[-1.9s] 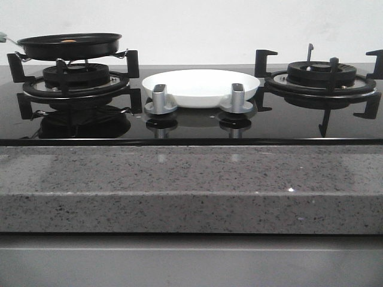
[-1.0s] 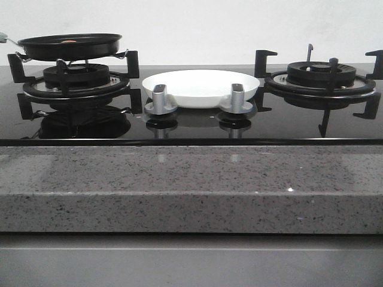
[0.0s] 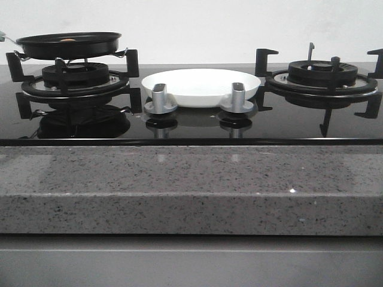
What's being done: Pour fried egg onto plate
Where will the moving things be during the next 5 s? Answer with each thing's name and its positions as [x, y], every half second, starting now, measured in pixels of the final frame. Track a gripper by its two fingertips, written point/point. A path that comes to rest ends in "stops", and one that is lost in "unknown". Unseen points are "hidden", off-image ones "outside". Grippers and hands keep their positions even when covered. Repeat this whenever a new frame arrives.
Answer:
white plate: [201, 88] [201, 88] [201, 88] [201, 88] [201, 88] [201, 88] [201, 88] [201, 76] [200, 60] [199, 44] [196, 50]
right gripper: outside outside outside outside outside [255, 45]/[274, 47] [239, 76]/[255, 79] [242, 71]/[255, 74] [249, 56]/[260, 60] [257, 41]/[264, 46] [256, 47]/[264, 52]

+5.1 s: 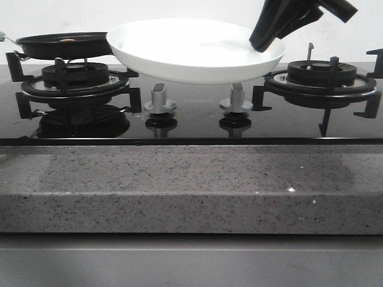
black frying pan: [68, 47] [68, 47] [68, 47] [69, 45] [77, 29] [87, 8] hidden hidden [178, 3] [158, 2] [123, 1]
fried egg: [68, 42] [68, 42] [68, 42] hidden [76, 25] [84, 4] hidden hidden [190, 15] [207, 36] [214, 45]

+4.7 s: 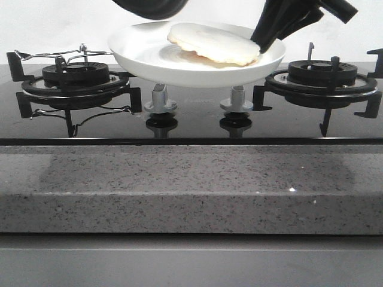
white plate: [197, 54] [197, 54] [197, 54] [197, 54] [197, 54] [197, 54] [197, 54] [197, 54] [194, 43] [199, 44] [209, 78]
black frying pan: [150, 1] [103, 0] [71, 24] [73, 41] [74, 45] stops
fried egg: [214, 45] [214, 45] [214, 45] [214, 45] [214, 45] [214, 45] [214, 45] [214, 45] [210, 36] [212, 40] [220, 73]
left gripper: outside outside outside [4, 21]/[0, 32] [6, 21]/[0, 38] [11, 21]/[2, 34] [16, 19]/[5, 27] outside outside outside outside
right gripper: [256, 50]/[264, 56] [256, 50]/[264, 56] [256, 50]/[264, 56] [256, 50]/[264, 56] [256, 50]/[264, 56] [256, 50]/[264, 56] [256, 50]/[264, 56] [256, 50]/[264, 56] [253, 43]/[260, 48] [249, 48]/[255, 52] [255, 77]/[261, 81]

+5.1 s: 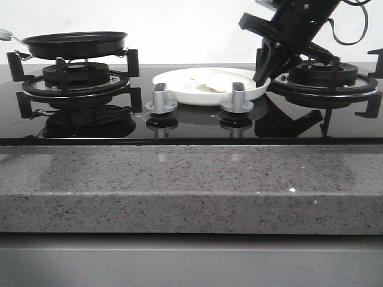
right gripper: [257, 84]/[263, 88] [262, 36]/[273, 41] outside outside outside outside outside outside outside outside outside

